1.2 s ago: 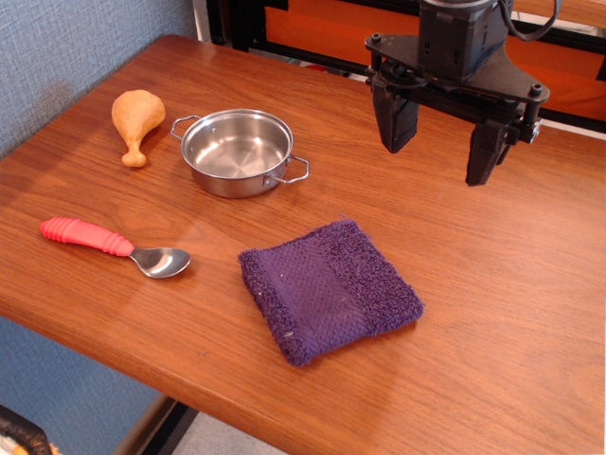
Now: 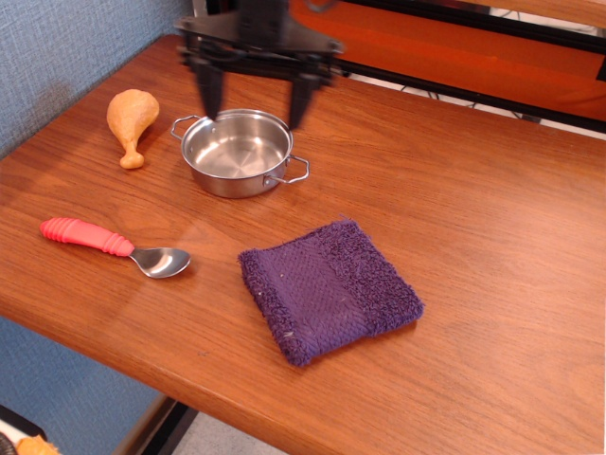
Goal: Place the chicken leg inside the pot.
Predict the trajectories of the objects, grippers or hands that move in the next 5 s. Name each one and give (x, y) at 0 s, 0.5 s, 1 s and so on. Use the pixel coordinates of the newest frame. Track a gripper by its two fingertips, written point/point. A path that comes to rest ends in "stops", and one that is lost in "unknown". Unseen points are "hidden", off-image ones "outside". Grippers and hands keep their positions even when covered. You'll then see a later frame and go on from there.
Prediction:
toy chicken leg: (133, 122) (133, 122) (133, 122) (134, 122) (130, 120) (123, 116) (121, 109) (121, 95) (160, 82) (227, 113) (235, 121)
black robot gripper: (213, 119)/(294, 129) (140, 126)/(211, 121) (95, 136)/(159, 121) (96, 146)/(158, 130) (95, 154)/(155, 140) (95, 156)/(147, 145) (99, 150)/(141, 142) (105, 137)/(138, 132) (143, 125)/(178, 121) (208, 157)/(243, 154) (215, 164)/(249, 163)

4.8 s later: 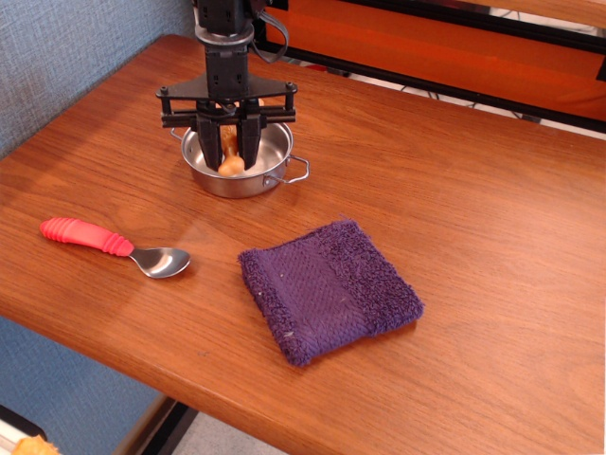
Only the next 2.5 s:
toy chicken leg: (234, 126) (236, 123) (234, 155) stops
black robot gripper: (214, 170)/(249, 168) (214, 157)/(253, 156) (203, 149)/(269, 149) (168, 111)/(237, 118) (114, 88)/(174, 100) (77, 84)/(133, 97)

